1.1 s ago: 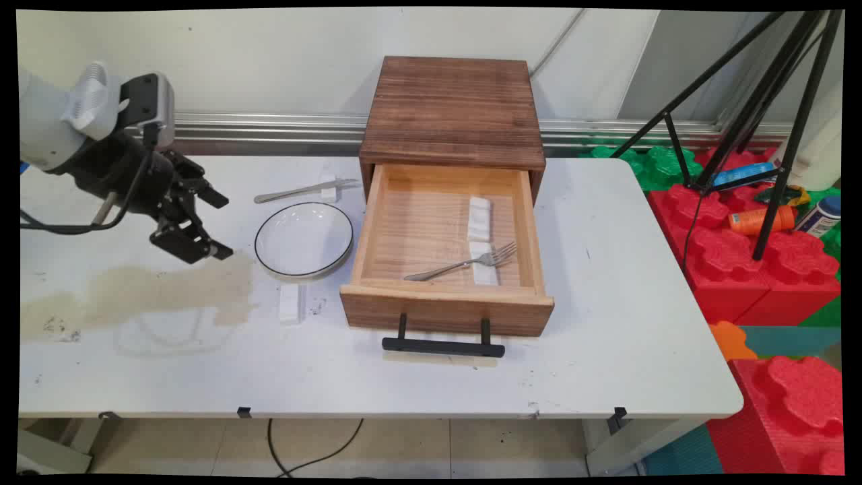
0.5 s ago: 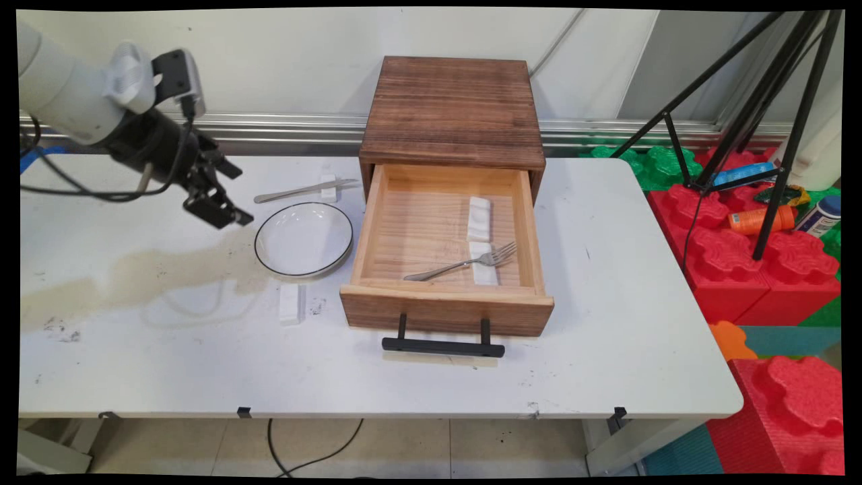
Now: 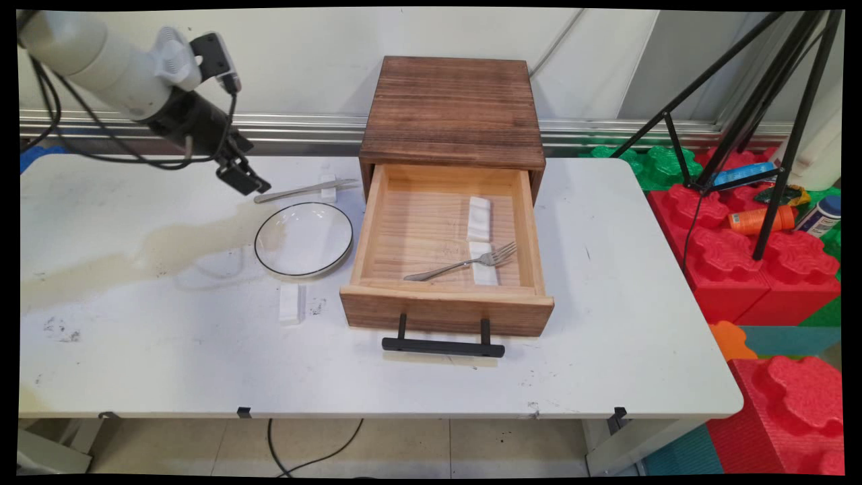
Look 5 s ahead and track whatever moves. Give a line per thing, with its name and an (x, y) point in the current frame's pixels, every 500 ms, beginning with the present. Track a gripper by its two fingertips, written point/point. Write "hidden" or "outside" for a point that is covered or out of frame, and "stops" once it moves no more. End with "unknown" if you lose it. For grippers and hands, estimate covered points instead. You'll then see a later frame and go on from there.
silver table knife: (307, 189) (307, 189) (307, 189) (307, 189) (307, 189) (307, 189) (305, 188) (303, 186) (299, 171) (281, 154) (269, 147)
black robot gripper: (265, 189)/(250, 147) (278, 179)/(263, 142) (289, 182)/(278, 150) (297, 184)/(288, 157) (303, 190)/(296, 166) (303, 195)/(297, 172) (303, 195)/(299, 178) (303, 192)/(300, 184) (300, 175)/(298, 168) (285, 160)/(282, 152) (272, 152)/(271, 144)

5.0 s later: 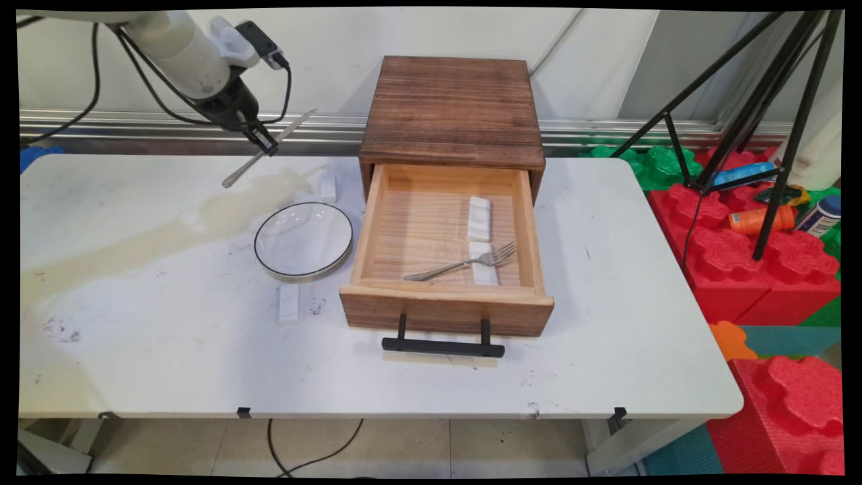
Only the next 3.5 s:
silver table knife: (269, 147) (278, 146) (312, 150) (347, 154) (399, 156) (447, 166) (455, 184) (461, 202)
black robot gripper: (272, 152)/(271, 144) (278, 152)/(277, 144) (311, 157)/(308, 149) (344, 162)/(340, 154) (393, 166)/(389, 158) (440, 176)/(437, 166) (448, 194)/(446, 184) (453, 212)/(451, 202)

